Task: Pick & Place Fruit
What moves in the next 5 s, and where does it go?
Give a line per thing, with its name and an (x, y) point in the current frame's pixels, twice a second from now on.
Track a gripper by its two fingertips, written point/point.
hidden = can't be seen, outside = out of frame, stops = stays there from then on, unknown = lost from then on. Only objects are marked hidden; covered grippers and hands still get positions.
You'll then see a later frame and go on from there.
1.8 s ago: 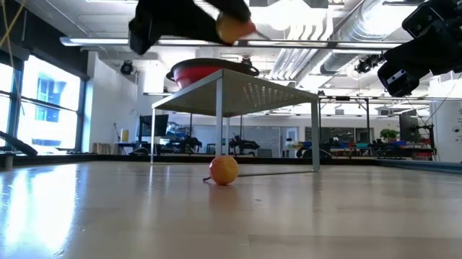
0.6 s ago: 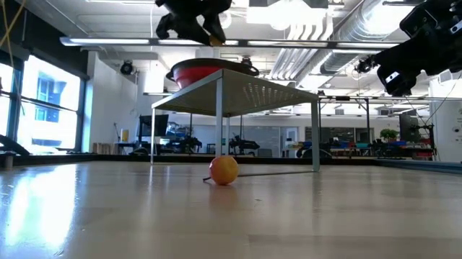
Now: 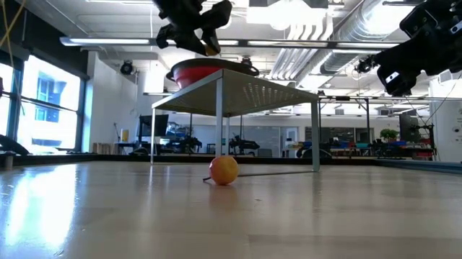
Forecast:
robot's left gripper: (210, 55)/(219, 52) (210, 56)/(224, 51) (219, 48)/(231, 44) (231, 41)/(235, 39) (238, 1)/outside outside (220, 70)/(223, 67) (213, 139)/(218, 137) (188, 156)/(195, 153) (186, 158)/(199, 152) (162, 177)/(193, 163)
robot's right gripper: (375, 61)/(375, 61) (375, 62)/(375, 62) (375, 62)/(375, 62) (375, 60)/(375, 60) (374, 61)/(374, 61) (375, 59)/(375, 59) (375, 62)/(375, 62) (378, 71)/(377, 71) stops

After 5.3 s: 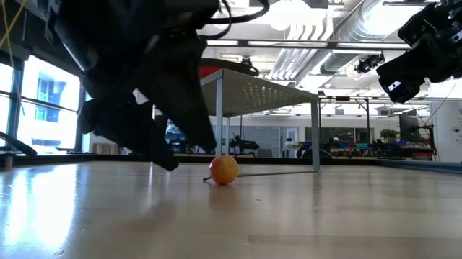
yellow-red cherry with stem: (224, 170) (224, 170) (224, 170) (224, 170) (224, 170) (225, 170) (251, 169) (293, 168) (298, 167) stops
robot's left gripper: (175, 168)/(210, 151) (194, 199)/(232, 194) (200, 185)/(229, 193) (204, 180)/(233, 188) (207, 186)/(238, 194) (214, 186)/(236, 192) (217, 187)/(233, 191) (218, 187)/(234, 191) (233, 182)/(252, 182) (250, 169)/(255, 168) (255, 169)/(259, 169)

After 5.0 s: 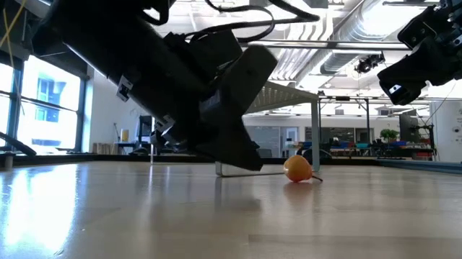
robot's left gripper: (255, 169)/(259, 169) (294, 141)/(296, 141) (283, 134)/(284, 134) (213, 121)/(213, 121) (134, 61)/(134, 61) (126, 81)/(126, 81) (117, 87)/(117, 87) stops
robot's right gripper: (379, 78)/(379, 78) (375, 79)/(375, 79) (366, 82)/(366, 82) (366, 82)/(366, 82) (367, 77)/(367, 77) (365, 68)/(365, 68) (345, 47)/(345, 47) (325, 55)/(325, 55) (281, 11)/(281, 11) (276, 3)/(276, 3) (279, 13)/(279, 14)

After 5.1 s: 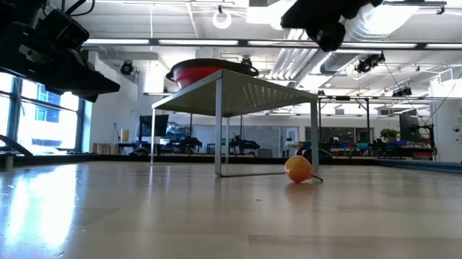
yellow-red cherry with stem: (298, 169) (298, 169) (298, 169) (297, 168) (298, 150) (298, 131) (270, 48) (249, 20) (239, 39) (235, 53) hidden
robot's right gripper: (281, 21)/(281, 24) (278, 52)/(278, 75) (301, 138)/(299, 148) (295, 179)/(291, 179) (293, 179)/(291, 178) (291, 149)/(289, 152) (261, 22)/(261, 36) (237, 0)/(240, 10) (236, 26)/(239, 31) (230, 50)/(234, 54) (229, 47)/(236, 55)

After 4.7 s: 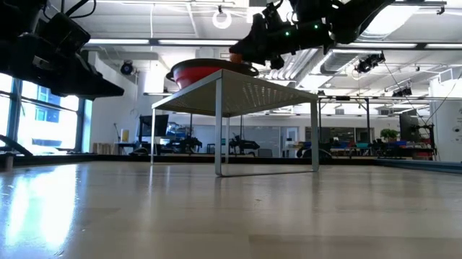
robot's right gripper: (230, 50)/(234, 55) (233, 24)/(239, 34) outside/(275, 5) outside outside (412, 25)/(412, 25) outside outside outside outside outside

